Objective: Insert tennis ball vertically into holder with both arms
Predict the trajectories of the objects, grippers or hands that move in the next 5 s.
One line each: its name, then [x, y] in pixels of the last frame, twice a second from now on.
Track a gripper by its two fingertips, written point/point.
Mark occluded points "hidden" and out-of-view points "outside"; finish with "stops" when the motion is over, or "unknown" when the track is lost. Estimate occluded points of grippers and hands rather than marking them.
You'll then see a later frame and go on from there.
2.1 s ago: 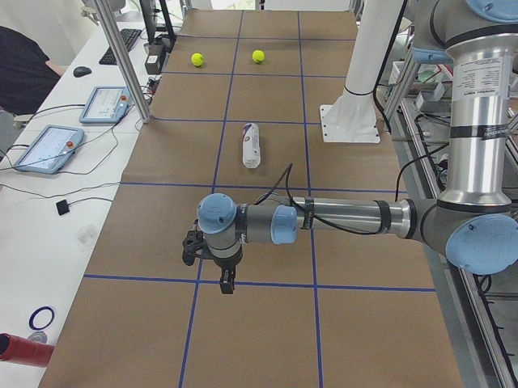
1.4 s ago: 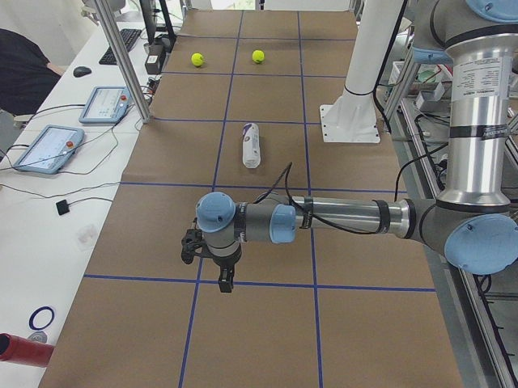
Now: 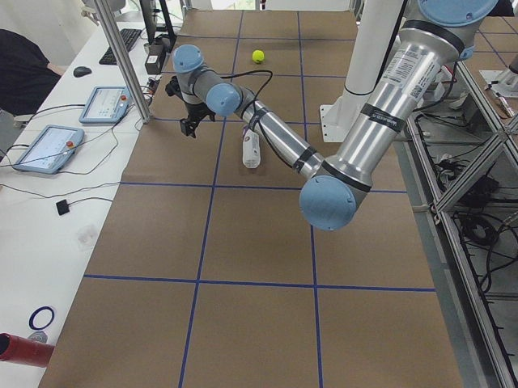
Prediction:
robot's left gripper: [194, 136]/[213, 122] [208, 115]/[229, 110] [233, 115]/[252, 112] [238, 120]/[257, 120] [241, 121]/[260, 122] [241, 124]/[259, 124] [241, 127]/[259, 128] [243, 129]/[261, 130] stops

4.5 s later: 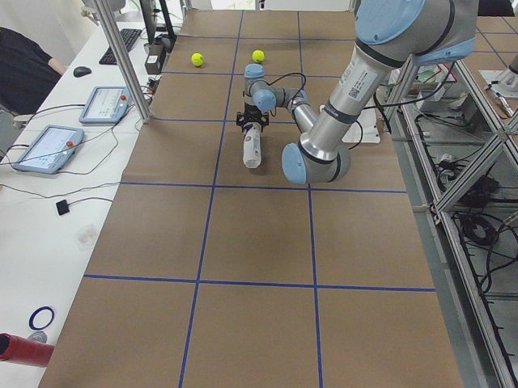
white tennis ball can: [252, 145] [250, 140] [248, 133] [240, 116] [233, 99] [229, 95] [228, 103] [231, 105] [236, 106] [239, 108] [240, 109]
robot's left gripper: [244, 132]/[261, 132] [244, 132]/[260, 133] [241, 116]/[256, 117] [231, 87]/[246, 87] [219, 69]/[233, 64] [213, 80]/[227, 72] [215, 89]/[230, 81] [224, 91]/[238, 84] [227, 91]/[241, 84] [229, 93]/[243, 86] [230, 93]/[244, 86]

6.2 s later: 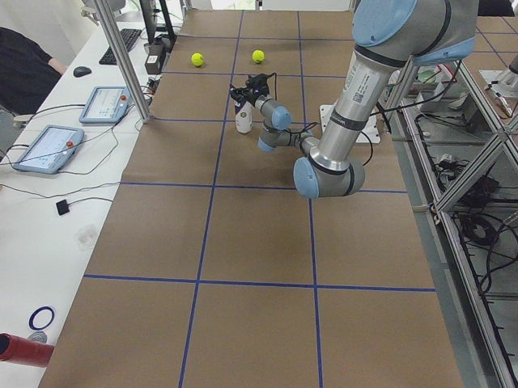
robot's left gripper: [232, 85]/[248, 77] [229, 76]/[247, 69] [227, 86]/[245, 79] [230, 113]/[247, 104] [231, 122]/[247, 113] [231, 127]/[247, 117] [231, 128]/[247, 118] stops
robot's right gripper: [261, 9]/[259, 4] [259, 8]/[257, 3] [257, 8]/[257, 3] [255, 14]/[256, 10] [256, 34]/[258, 29] [256, 48]/[256, 42] [256, 56]/[256, 49] [257, 60]/[257, 53] [257, 63]/[257, 55] [257, 64]/[257, 58] [250, 55]/[250, 51]

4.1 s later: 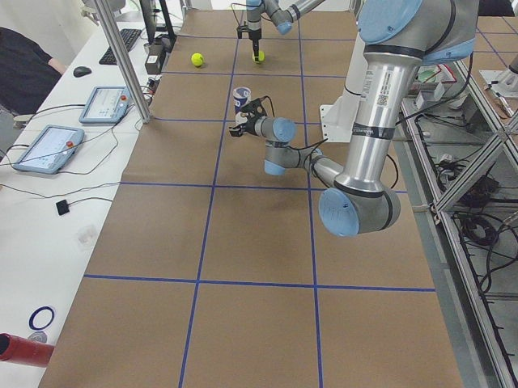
yellow tennis ball: [258, 57] [258, 57] [251, 48] [244, 41] [238, 37] stops
robot's left gripper: [231, 128]/[247, 119] [231, 128]/[247, 118] [230, 132]/[245, 122] [235, 134]/[250, 125] [244, 130]/[259, 120] [246, 125]/[261, 116] [244, 128]/[258, 119] [244, 126]/[258, 116] [243, 124]/[257, 115] stops
robot's right gripper: [257, 63]/[257, 56] [257, 63]/[257, 58] [249, 53]/[249, 49] [240, 44]/[240, 41] [236, 42]/[236, 39] stops

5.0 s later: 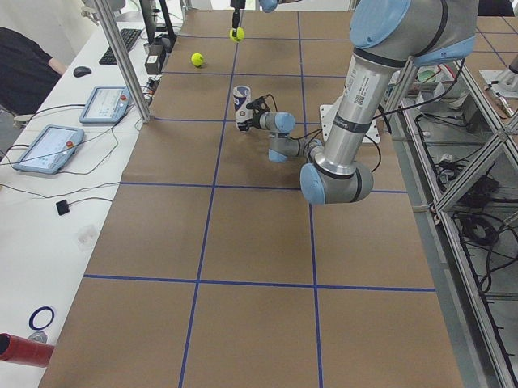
yellow tennis ball: [236, 34] [236, 33] [236, 38] [236, 43] [237, 53] [240, 65] [243, 77] [244, 79] [244, 80] [242, 86] [240, 90]
robot's right gripper: [234, 39]/[235, 37] [234, 38]/[234, 37] [233, 39]/[234, 39] [232, 47]/[233, 47] [233, 61]/[234, 61] [237, 77]/[238, 75] [239, 83]/[240, 81] stops

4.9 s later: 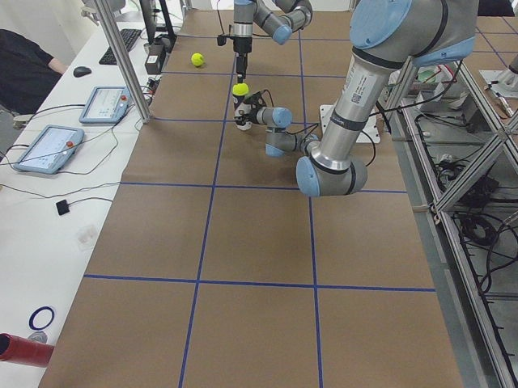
yellow tennis ball: [240, 91] [240, 90] [240, 89] [241, 95] [242, 108] [244, 122] stops
robot's right gripper: [239, 84]/[242, 80] [239, 83]/[242, 79] [240, 83]/[241, 82] [240, 83]/[240, 83] [242, 88]/[242, 88] [243, 90]/[243, 90] [243, 88]/[243, 88] [242, 86]/[242, 86] [231, 75]/[231, 75] [213, 53]/[213, 53] [207, 44]/[207, 44]

